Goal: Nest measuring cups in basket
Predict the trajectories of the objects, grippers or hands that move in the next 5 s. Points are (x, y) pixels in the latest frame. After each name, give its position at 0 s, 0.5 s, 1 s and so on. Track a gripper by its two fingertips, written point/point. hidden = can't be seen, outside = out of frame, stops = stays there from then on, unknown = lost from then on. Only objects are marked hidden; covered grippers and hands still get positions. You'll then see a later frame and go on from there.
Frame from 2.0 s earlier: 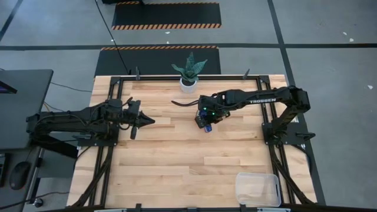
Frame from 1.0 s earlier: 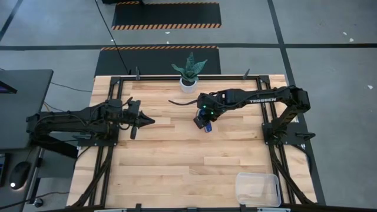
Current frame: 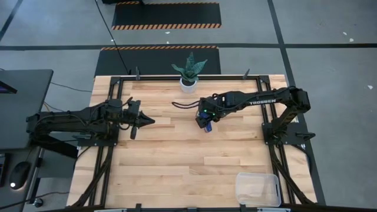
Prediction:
robot's right gripper: (201, 123)/(213, 117) (199, 127)/(211, 122) (198, 126)/(210, 120) (198, 124)/(210, 119) (199, 123)/(211, 118) (199, 124)/(209, 120) (200, 124)/(207, 121) stops

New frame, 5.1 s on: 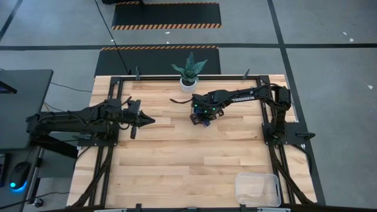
stack of colorful measuring cups: (201, 113) (201, 113) (201, 113) (201, 112) (201, 112) (201, 111) (201, 109) (207, 108) (216, 108) (224, 109) (228, 114)
robot's right gripper: (200, 123)/(205, 122) (200, 124)/(205, 122) (201, 124)/(205, 122) (201, 123)/(204, 123) (202, 123)/(203, 123) (202, 124)/(203, 123) (202, 121)/(203, 120) (205, 118)/(206, 118) (215, 115)/(216, 114) (230, 124)/(231, 122) (236, 126)/(236, 124)

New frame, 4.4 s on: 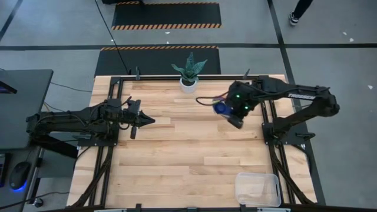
stack of colorful measuring cups: (223, 108) (228, 113) (232, 119) (238, 124) (246, 128) (249, 136) (249, 149) (248, 164) (251, 173) (253, 182) (253, 188)
robot's left gripper: (155, 121)/(155, 121) (155, 121)/(155, 121) (156, 120)/(156, 121) (152, 132)/(152, 132) (152, 132)/(152, 132) (151, 139)/(151, 139) (151, 142)/(151, 142) (149, 147)/(149, 147) stops
robot's right gripper: (228, 121)/(228, 120) (236, 125)/(236, 124) (240, 131)/(240, 129) (248, 136)/(248, 134) (258, 143)/(257, 141) (262, 149)/(261, 147) (262, 164)/(261, 162) (262, 178)/(261, 177) (266, 191)/(266, 190) (267, 196)/(266, 195) (266, 202)/(265, 200)

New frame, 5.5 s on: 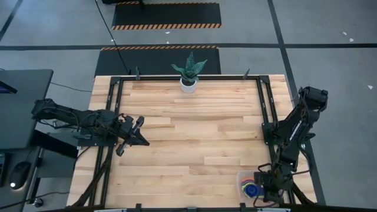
robot's left gripper: (150, 145)/(149, 145) (150, 143)/(150, 144) (150, 143)/(150, 144) (150, 144)/(150, 144) (150, 145)/(149, 146) (149, 146)/(149, 147) (149, 146)/(149, 147) (151, 145)/(151, 145) (171, 149)/(171, 149) (196, 166)/(195, 167) (217, 173)/(217, 173)
robot's right gripper: (265, 203)/(264, 201) (265, 202)/(264, 200) (267, 202)/(266, 198) (275, 206)/(274, 201) (267, 211)/(267, 209) (248, 202)/(248, 201) (247, 189)/(246, 186) (251, 163)/(249, 158) (255, 150)/(252, 144) (258, 152)/(253, 146) (271, 161)/(265, 154)

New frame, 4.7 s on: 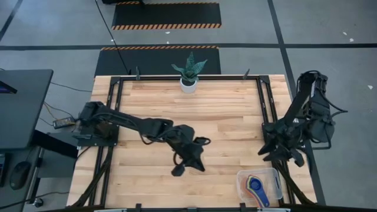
robot's left gripper: (204, 171)/(203, 171) (222, 174)/(222, 175) (221, 177)/(220, 177) (213, 187)/(213, 188) (204, 188)/(204, 188) (199, 184)/(199, 184) (200, 182)/(199, 182) (200, 182)/(200, 182) (201, 180)/(200, 180) (215, 172)/(215, 173) (230, 173)/(230, 174)
robot's right gripper: (263, 159)/(259, 154) (273, 156)/(267, 149) (258, 159)/(253, 151) (241, 156)/(237, 149) (242, 164)/(239, 159) (249, 190)/(245, 185) (249, 201)/(248, 196) (252, 205)/(252, 200) (252, 207)/(252, 203) (252, 194)/(251, 188) (258, 183)/(255, 176)

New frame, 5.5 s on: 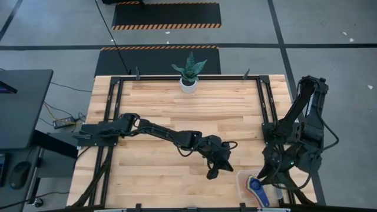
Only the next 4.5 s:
clear plastic basket: (259, 187) (259, 187) (259, 187) (259, 187) (259, 187) (259, 187) (257, 184) (257, 182) stops
robot's right gripper: (260, 184)/(258, 178) (268, 195)/(264, 189) (262, 195)/(259, 189) (263, 197)/(261, 191) (267, 183)/(269, 178) (264, 179)/(265, 174) (255, 173)/(255, 168) (256, 174)/(257, 168) (260, 191)/(260, 185) outside/(259, 211)

